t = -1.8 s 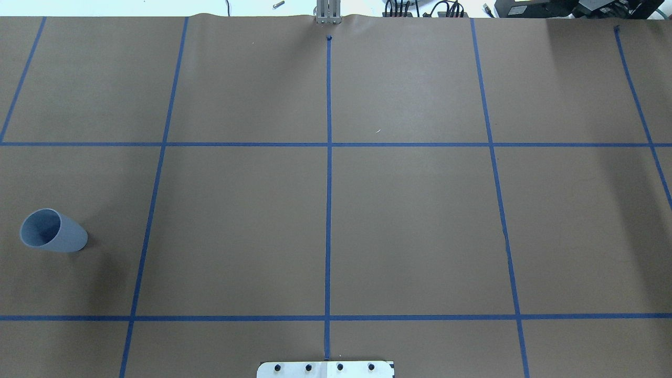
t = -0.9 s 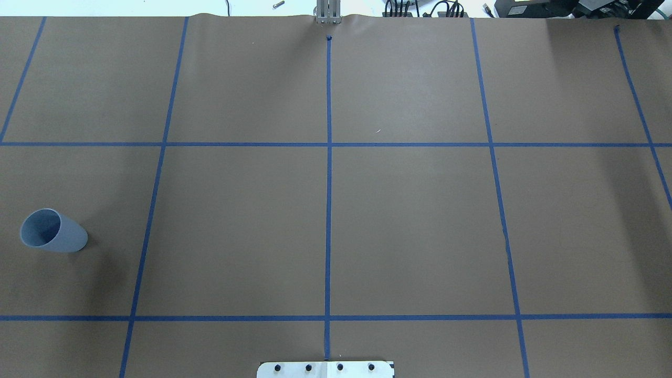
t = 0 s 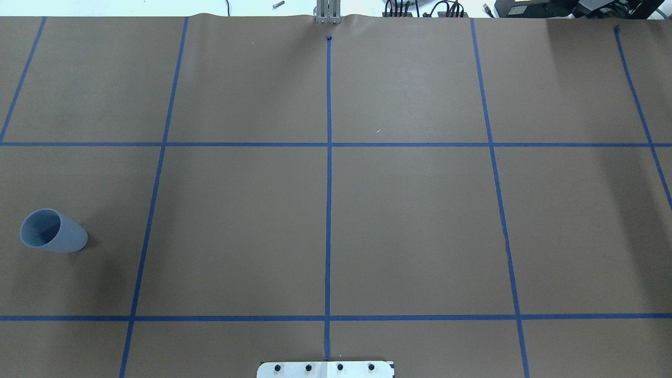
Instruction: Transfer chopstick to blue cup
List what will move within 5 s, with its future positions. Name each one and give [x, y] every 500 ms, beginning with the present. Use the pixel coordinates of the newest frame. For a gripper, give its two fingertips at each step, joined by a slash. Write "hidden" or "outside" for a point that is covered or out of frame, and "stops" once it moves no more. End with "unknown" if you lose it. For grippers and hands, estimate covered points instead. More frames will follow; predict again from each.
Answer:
blue cup: [54, 231] [54, 231] [54, 231] [54, 231] [54, 231] [54, 231] [60, 227] [109, 190] [198, 152] [283, 158] [321, 166]
robot's left gripper: outside outside outside/[31, 190] [1, 222]/[38, 216] [3, 228]/[39, 223] [12, 232]/[45, 227] [34, 229]/[41, 228] [58, 212]/[60, 212] [178, 154]/[180, 153] [272, 161]/[274, 160] [303, 172]/[304, 171]

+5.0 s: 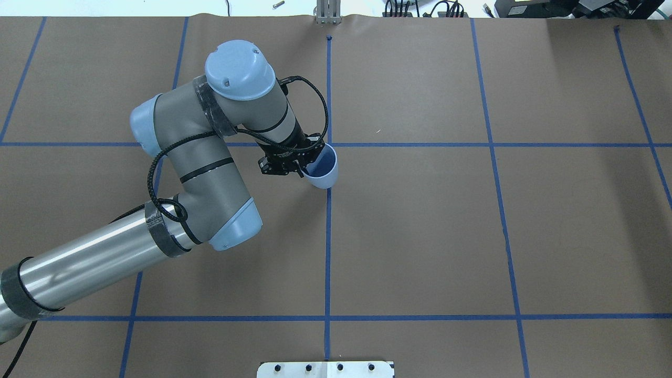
robot's left gripper: [302, 172]/[304, 171] [305, 175]/[308, 174] [294, 176]/[321, 164] [265, 161]/[309, 140] [222, 151]/[269, 133] [208, 145]/[256, 127] [121, 118]/[172, 111] [55, 120]/[108, 120] [50, 120]/[103, 119] stops

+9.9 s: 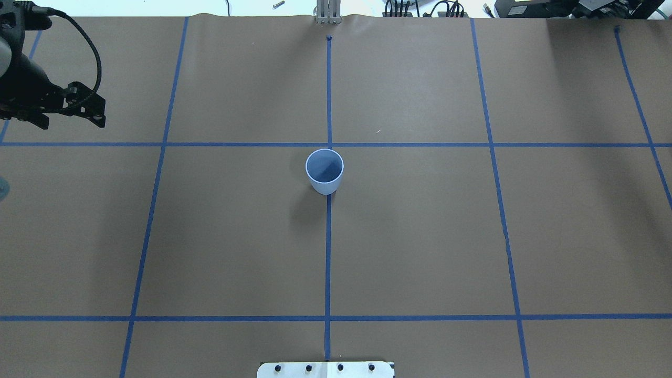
pink chopstick: hidden [588, 58] [545, 76] [470, 109] [396, 141] [350, 164] [340, 174] stops
robot's left gripper: [49, 123]/[101, 122] [50, 125]/[102, 124] [36, 115]/[89, 113] [25, 109]/[78, 108] [20, 106]/[73, 106] [16, 103]/[69, 103] [7, 98]/[60, 98] [0, 95]/[53, 95] outside/[52, 95] outside/[45, 89] outside/[28, 88]
robot's right gripper: outside outside [548, 78]/[552, 77] [432, 126]/[437, 125] [385, 154]/[389, 153] [361, 167]/[366, 166] [347, 180]/[351, 179] [337, 181]/[342, 180] [326, 179]/[361, 169] [388, 127]/[438, 121] [528, 97]/[576, 92]

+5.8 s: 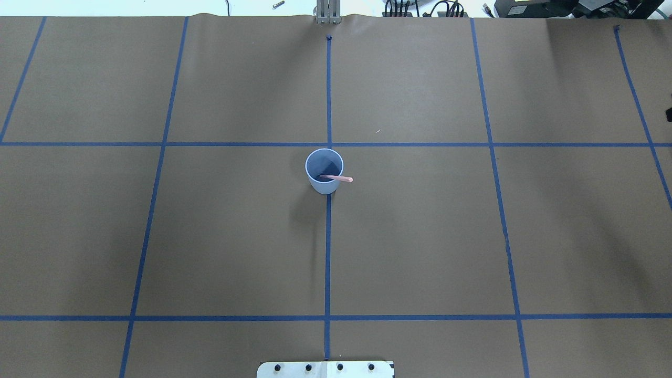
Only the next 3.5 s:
robot's right gripper: [666, 118]/outside outside outside stops

